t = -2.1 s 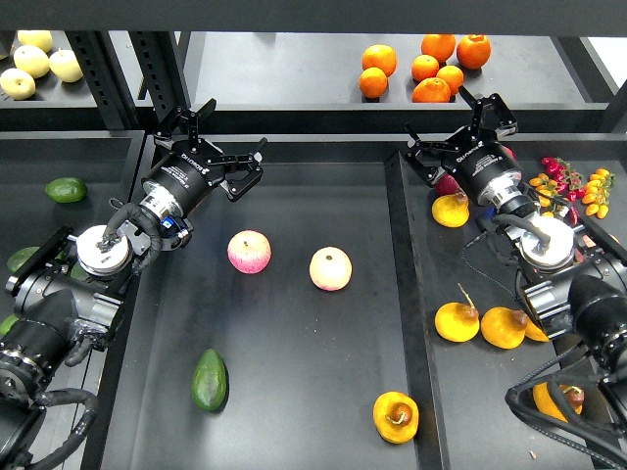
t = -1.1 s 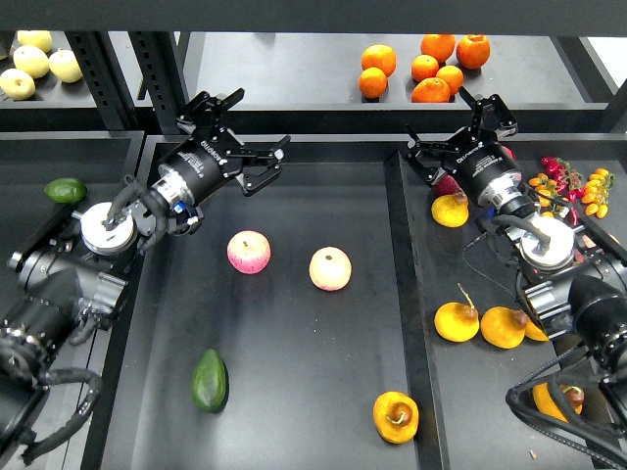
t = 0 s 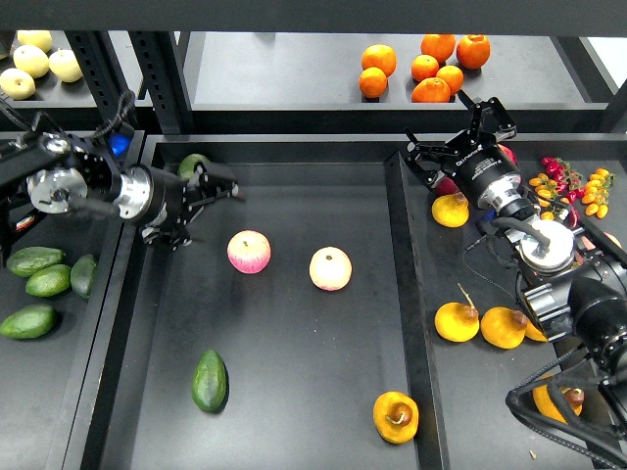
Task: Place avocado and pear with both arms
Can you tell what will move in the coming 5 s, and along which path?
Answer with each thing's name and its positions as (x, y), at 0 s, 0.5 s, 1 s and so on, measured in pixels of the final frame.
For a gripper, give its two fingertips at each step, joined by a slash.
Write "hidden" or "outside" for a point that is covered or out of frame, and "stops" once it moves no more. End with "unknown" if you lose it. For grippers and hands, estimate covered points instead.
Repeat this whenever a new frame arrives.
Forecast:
dark green avocado: (209, 380) (209, 380) (209, 380) (209, 380) (209, 380) (209, 380) (209, 380) (211, 380) (199, 340) (110, 302) (33, 286)
robot's left gripper: (233, 206)/(196, 242) (227, 271)/(184, 297) (221, 332)/(175, 351) (216, 352)/(169, 368) (217, 358)/(169, 374) (215, 369)/(167, 386) (215, 378)/(176, 392) (210, 374)/(190, 383) (194, 331)/(180, 340) (93, 277)/(79, 290) (27, 281)/(11, 296)
robot's right gripper: (469, 104)/(420, 135) (469, 110)/(421, 141) (469, 117)/(421, 147) (469, 118)/(421, 148) (470, 119)/(422, 150) (470, 120)/(422, 150) (470, 121)/(422, 151) (470, 127)/(422, 156) stops

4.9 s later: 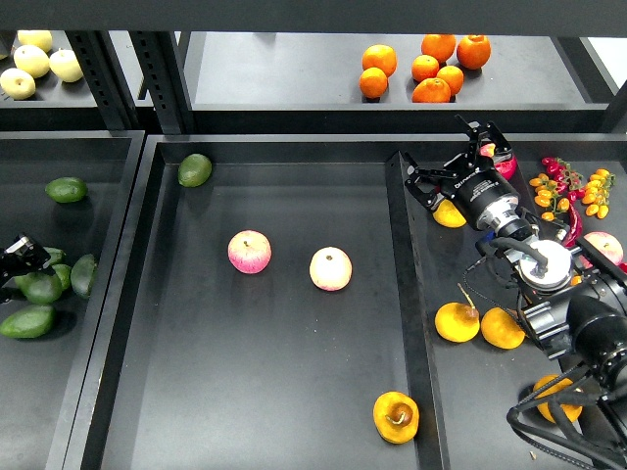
dark green avocado: (40, 284) (9, 293) hidden hidden hidden hidden hidden hidden hidden (0, 370) (1, 369)
robot's left gripper: (33, 279)/(17, 294) outside outside outside outside outside outside outside outside (35, 279)/(16, 320) (67, 243)/(56, 285)

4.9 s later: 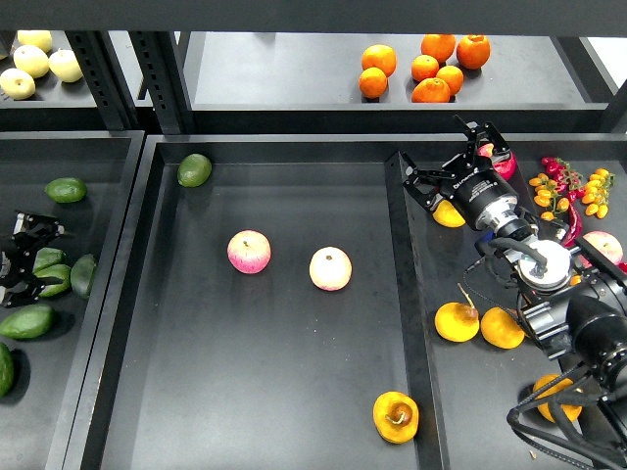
robot's left gripper: (62, 246)/(50, 287) (118, 235)/(108, 276) (159, 228)/(152, 269) (204, 217)/(202, 260) (246, 180)/(256, 224) (242, 149)/(267, 191) (214, 144)/(251, 178) (190, 131)/(237, 161) (189, 139)/(235, 169) (191, 143)/(237, 173) (191, 145)/(236, 175)
robot's right gripper: (465, 129)/(418, 160) (465, 129)/(419, 160) (465, 129)/(418, 160) (465, 129)/(418, 160) (465, 128)/(418, 159) (464, 125)/(418, 157) (455, 130)/(410, 163) (427, 127)/(388, 167) (384, 125)/(364, 178) (391, 161)/(389, 217) (403, 226)/(420, 276)

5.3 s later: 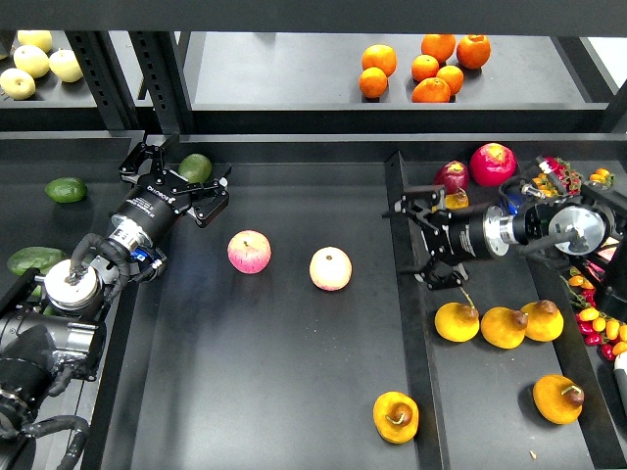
yellow pear: (396, 417) (396, 417) (396, 417) (397, 422) (401, 430) (404, 433) (407, 422) (404, 391) (418, 359) (486, 364) (491, 390)
robot's right gripper: (410, 265)/(434, 311) (409, 312)/(439, 355) (391, 338)/(422, 380) (382, 362)/(415, 404) (386, 393)/(414, 428) (396, 412)/(409, 429) (404, 407)/(406, 410) (391, 358)/(392, 360) (423, 321)/(424, 323) (479, 348)/(480, 350) (483, 375)/(484, 377)

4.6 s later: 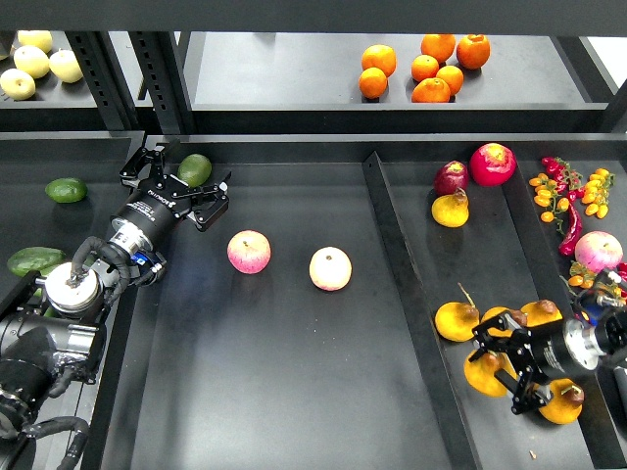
yellow pear: (490, 372) (492, 396) (496, 420) (499, 422) (505, 425) (502, 422) stops
robot's right gripper: (482, 357)/(483, 359) (485, 381)/(486, 384) (487, 402)/(490, 407) (490, 402)/(494, 411) (493, 396)/(503, 423) (493, 382)/(514, 432) (493, 349)/(512, 401) (486, 290)/(497, 343) (473, 202)/(463, 255) (460, 146)/(433, 196) (436, 154)/(407, 201)

